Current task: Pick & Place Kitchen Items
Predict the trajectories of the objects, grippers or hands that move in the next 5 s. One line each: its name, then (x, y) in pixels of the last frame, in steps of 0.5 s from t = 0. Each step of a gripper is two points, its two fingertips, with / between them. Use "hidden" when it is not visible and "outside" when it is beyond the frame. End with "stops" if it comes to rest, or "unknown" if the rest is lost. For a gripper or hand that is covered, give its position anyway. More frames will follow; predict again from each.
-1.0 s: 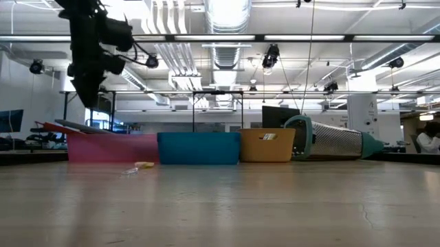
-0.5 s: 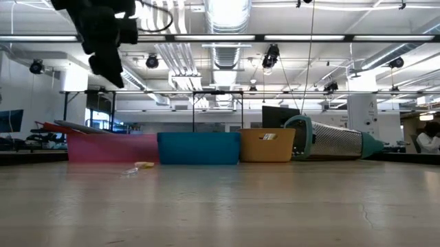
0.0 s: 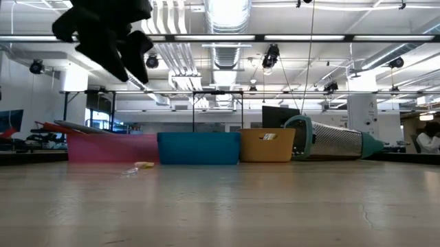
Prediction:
yellow brush with clear handle: (137, 168) (137, 168) (137, 168) (138, 168) (145, 166) (156, 150) (167, 130) (204, 88) (204, 99) hidden hidden
robot's left gripper: (146, 81)/(129, 79) (142, 130)/(111, 135) (145, 150)/(117, 159) (156, 159)/(129, 166) (139, 187)/(117, 189) (132, 177)/(130, 177) (143, 142)/(142, 142) (177, 100)/(177, 100) (196, 101)/(197, 101) (186, 125)/(187, 125) (181, 138)/(182, 138)

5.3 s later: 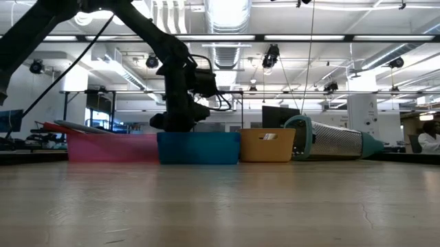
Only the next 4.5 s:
robot's left gripper: (179, 150)/(180, 150) (179, 152)/(182, 152) (184, 130)/(190, 128) (229, 52)/(230, 48) outside (118, 33)/(115, 31) (115, 46)/(113, 45) (112, 74)/(110, 74) (108, 103)/(105, 103) (108, 103)/(105, 104)
robot's right gripper: outside outside outside (285, 7)/(285, 8) outside (325, 10)/(324, 10) (341, 43)/(341, 43) (343, 59)/(343, 59) stops

